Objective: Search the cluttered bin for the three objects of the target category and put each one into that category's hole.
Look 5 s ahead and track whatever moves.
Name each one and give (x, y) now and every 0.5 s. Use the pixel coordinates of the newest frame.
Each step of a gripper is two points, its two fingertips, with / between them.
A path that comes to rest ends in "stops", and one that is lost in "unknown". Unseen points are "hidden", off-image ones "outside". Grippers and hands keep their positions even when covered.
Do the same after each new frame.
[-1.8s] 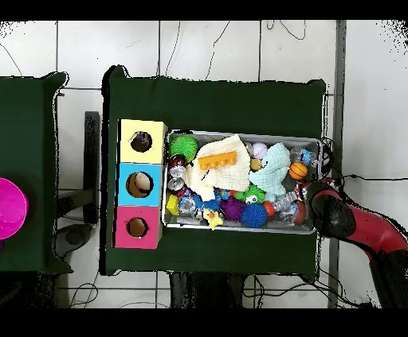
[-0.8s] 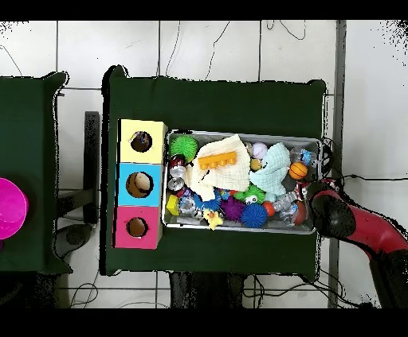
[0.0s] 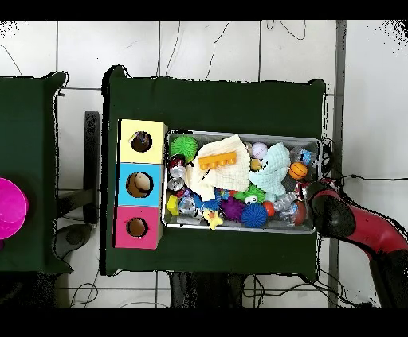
gripper: (310, 177)/(310, 177) (298, 180)/(309, 177) (298, 181)/(310, 178) (298, 181)/(310, 178) (298, 181)/(310, 178) (298, 181)/(310, 178) (298, 180)/(310, 178) (292, 185)/(303, 182) (278, 191)/(289, 188) (279, 191)/(290, 188) (283, 193)/(294, 191)

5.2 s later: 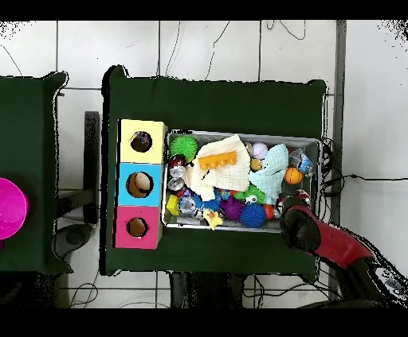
gripper: (285, 194)/(297, 192) (285, 193)/(296, 190) (284, 193)/(295, 190) (284, 193)/(295, 189) (284, 192)/(294, 189) (283, 190)/(294, 187) (290, 185)/(301, 181) (296, 185)/(307, 181) (290, 188)/(301, 184) (291, 187)/(301, 183) (292, 187)/(292, 187)

